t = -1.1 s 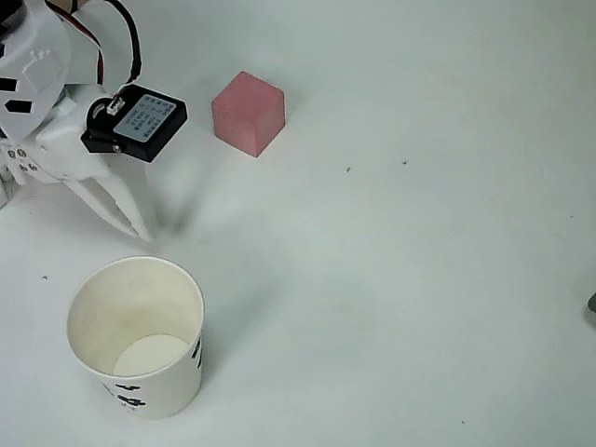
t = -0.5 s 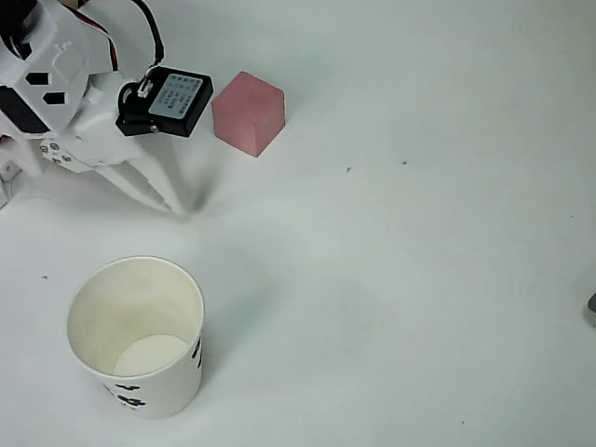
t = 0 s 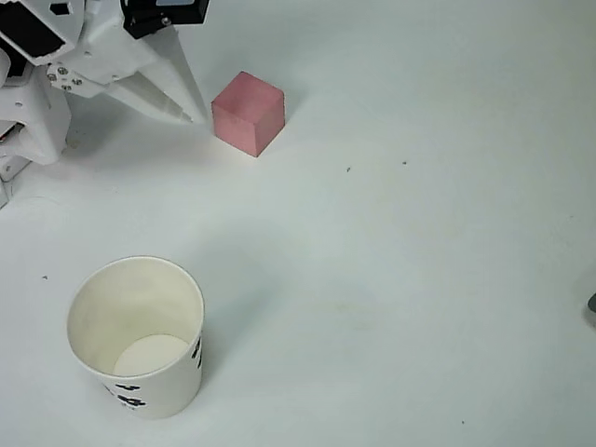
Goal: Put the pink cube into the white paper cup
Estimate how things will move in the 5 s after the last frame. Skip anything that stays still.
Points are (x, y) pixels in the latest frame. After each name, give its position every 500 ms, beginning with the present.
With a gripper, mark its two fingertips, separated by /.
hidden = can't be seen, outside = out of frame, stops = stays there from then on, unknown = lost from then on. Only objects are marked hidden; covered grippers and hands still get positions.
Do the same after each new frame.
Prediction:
pink cube: (249, 114) (249, 114) (249, 114) (249, 114) (249, 114) (249, 114) (247, 115) (245, 117) (239, 120) (229, 122) (206, 146)
white robot gripper: (189, 123)/(204, 123) (200, 92)/(219, 95) (193, 74)/(241, 84) (179, 62)/(264, 78) (205, 86)/(291, 94) (214, 96)/(299, 106) (216, 98)/(290, 109) (217, 100)/(281, 113) (212, 103)/(271, 116) (200, 104)/(263, 117) (174, 122)/(243, 140)

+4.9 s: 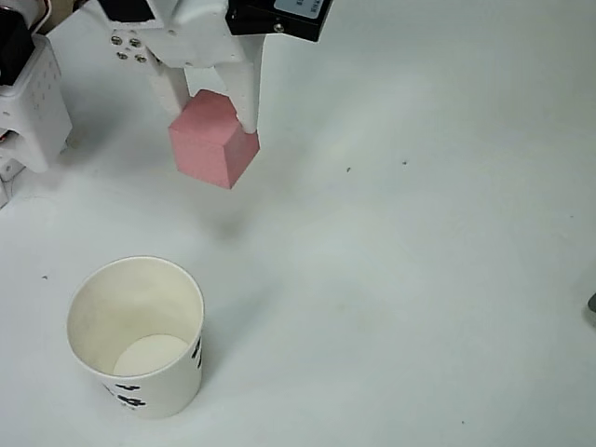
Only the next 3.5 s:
pink cube: (214, 139) (176, 174) (148, 204) (128, 232) (109, 259) (109, 286) (123, 314) (138, 341)
white robot gripper: (182, 116)/(250, 132) (143, 144)/(215, 169) (118, 171)/(189, 202) (103, 198)/(170, 232) (87, 225)/(151, 262) (77, 241)/(148, 279) (70, 251)/(155, 289) (62, 260)/(162, 298)

